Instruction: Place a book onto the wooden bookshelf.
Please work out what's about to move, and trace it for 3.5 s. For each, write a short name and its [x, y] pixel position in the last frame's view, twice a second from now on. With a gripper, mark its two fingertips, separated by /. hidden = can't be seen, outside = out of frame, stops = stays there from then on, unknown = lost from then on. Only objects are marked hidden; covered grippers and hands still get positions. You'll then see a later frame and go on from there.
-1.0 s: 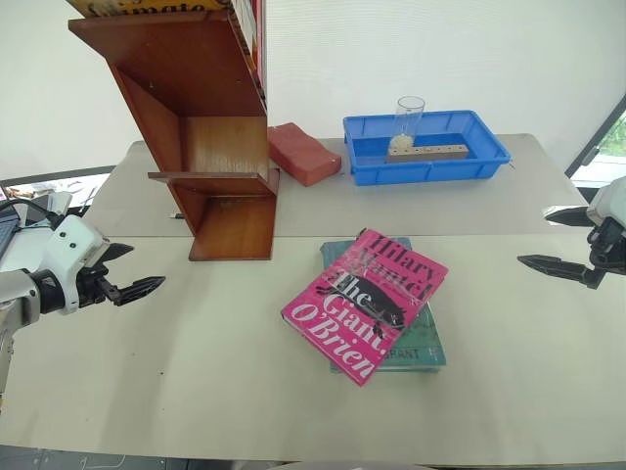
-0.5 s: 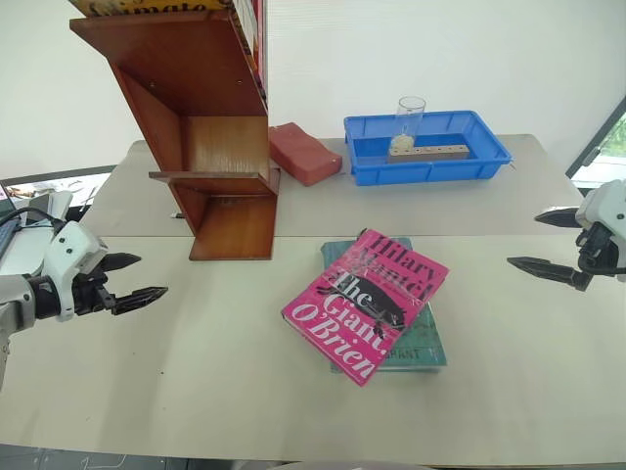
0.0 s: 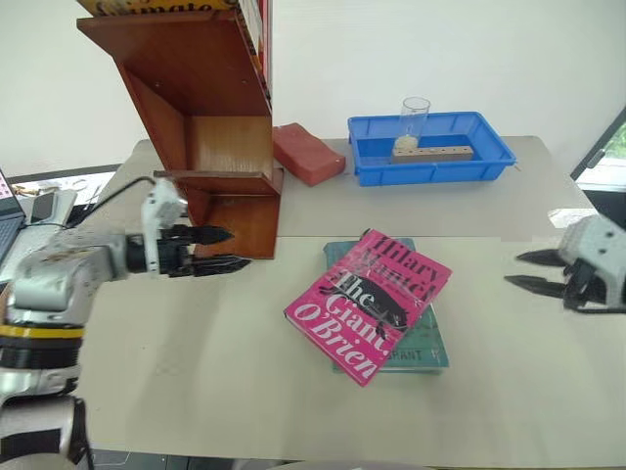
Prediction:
pink hardcover book: [365, 303] [359, 301] [351, 299] [345, 295] [392, 160] [309, 128] [257, 140] [234, 159]
left gripper: [234, 235]/[251, 260] [279, 255]/[286, 273] [301, 274]/[302, 286] [321, 288]/[316, 295] [347, 183]/[338, 173] [271, 123]/[267, 130] [221, 119]/[223, 150] [194, 127]/[202, 184]
right gripper: [515, 258]/[504, 278] [469, 274]/[465, 283] [430, 276]/[427, 282] [399, 276]/[397, 280] [481, 243]/[479, 246] [465, 188]/[463, 191] [446, 160]/[444, 164] [442, 145]/[440, 148]

